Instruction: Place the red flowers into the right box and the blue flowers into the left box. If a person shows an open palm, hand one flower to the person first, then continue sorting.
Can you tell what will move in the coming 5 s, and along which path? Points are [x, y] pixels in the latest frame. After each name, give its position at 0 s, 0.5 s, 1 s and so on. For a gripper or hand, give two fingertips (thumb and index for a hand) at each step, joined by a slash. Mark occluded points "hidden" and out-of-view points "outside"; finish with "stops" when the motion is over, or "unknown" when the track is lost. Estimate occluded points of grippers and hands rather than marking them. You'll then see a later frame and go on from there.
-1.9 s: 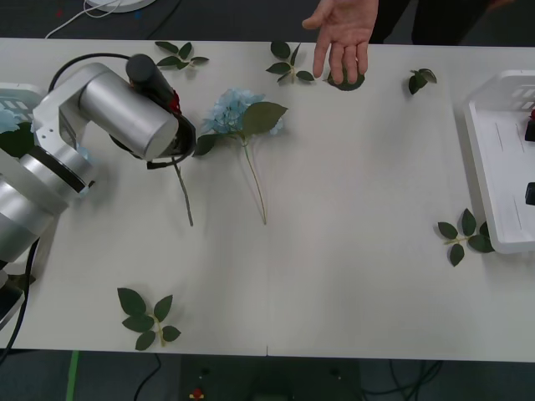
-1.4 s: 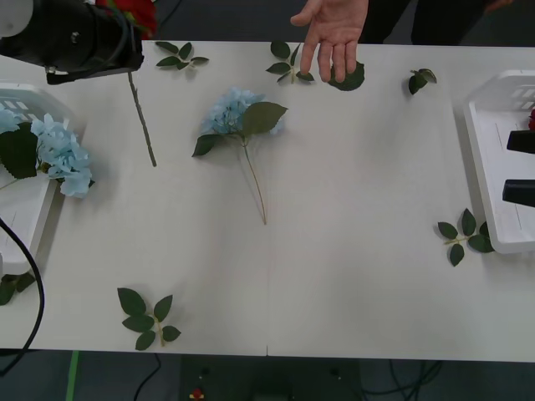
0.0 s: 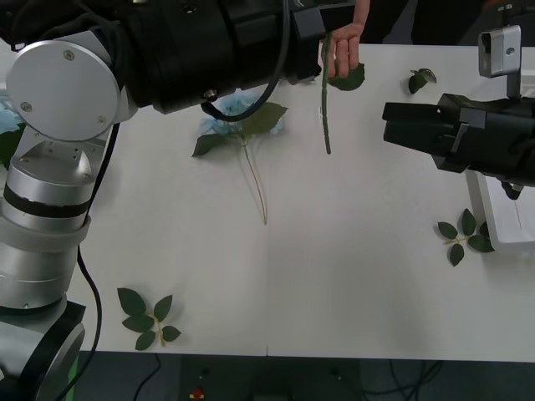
red rose: [326, 63] [366, 71] [367, 69] [366, 67] [368, 67] [374, 59] [398, 44] [423, 28] hidden hidden hidden
hand on the left: [296, 19]/[308, 72] [306, 17]/[318, 70] [308, 17]/[320, 70] [308, 17]/[320, 70] [309, 16]/[321, 69] [313, 13]/[327, 66] [338, 24]/[362, 74] [372, 37]/[403, 79] [387, 35]/[420, 69] [390, 30]/[420, 61] outside
robot's left gripper: [347, 2]/[346, 1] [385, 19]/[384, 19] [386, 19]/[385, 19] [387, 19]/[386, 18] [405, 27]/[369, 12] [416, 28]/[365, 9] stops
robot's right gripper: [386, 125]/[384, 110] [358, 111]/[366, 86] [351, 100]/[354, 91] [351, 96]/[351, 96] [351, 94]/[351, 94] [353, 87]/[353, 87] [389, 31]/[389, 31] outside outside outside outside

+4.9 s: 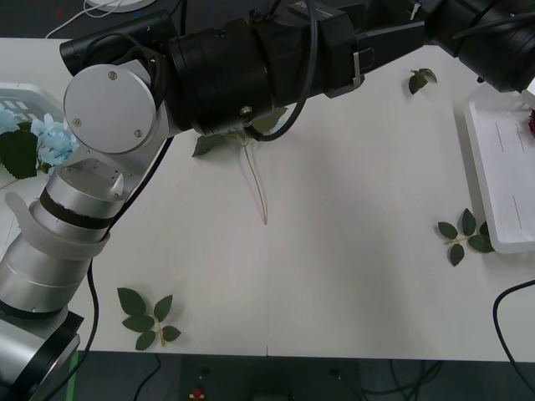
blue hydrangea: [242, 146] [242, 146] [242, 146] [242, 146] [242, 146] [242, 146] [242, 146] [242, 146] [242, 146] [239, 136] [237, 126]
hand on the left: outside outside outside outside outside outside outside outside [294, 14]/[306, 77] [298, 21]/[312, 81] [303, 28]/[317, 85]
robot's left gripper: [418, 25]/[367, 9] [413, 32]/[366, 20] [362, 7]/[320, 8] [304, 32]/[241, 67] [295, 122]/[242, 138] [282, 149]/[239, 165] [275, 154]/[236, 168] [273, 167]/[234, 179] [261, 172]/[240, 177] [250, 174]/[249, 174] [245, 165]/[244, 165]
robot's right gripper: outside [382, 28]/[416, 2] [479, 96]/[499, 56] [508, 145]/[517, 90] [504, 171]/[509, 115] stops

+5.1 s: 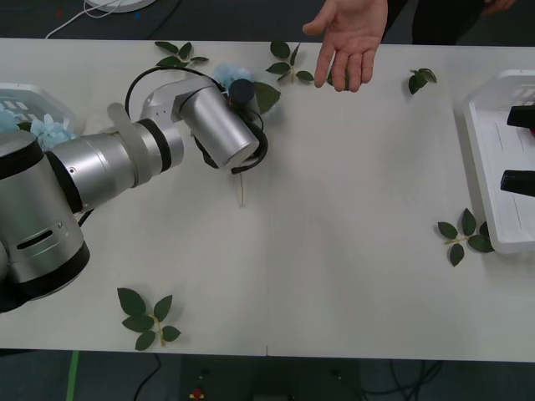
blue hydrangea: [237, 124] [216, 48] [202, 23] hidden hidden hidden hidden hidden hidden hidden hidden
hand on the left: [303, 29]/[318, 86] [290, 25]/[299, 80] [257, 15]/[264, 61] [216, 7]/[223, 26] [235, 2]/[242, 20] [243, 0]/[249, 17] outside outside outside outside outside
hand on the right: [486, 2]/[482, 13] [485, 2]/[480, 15] [480, 4]/[474, 18] [475, 5]/[470, 20] [474, 5]/[469, 19] [469, 3]/[464, 15] outside outside outside outside outside
robot's left gripper: [241, 152]/[241, 152] [219, 69]/[219, 69] outside outside outside outside outside outside outside outside [141, 118]/[126, 74]

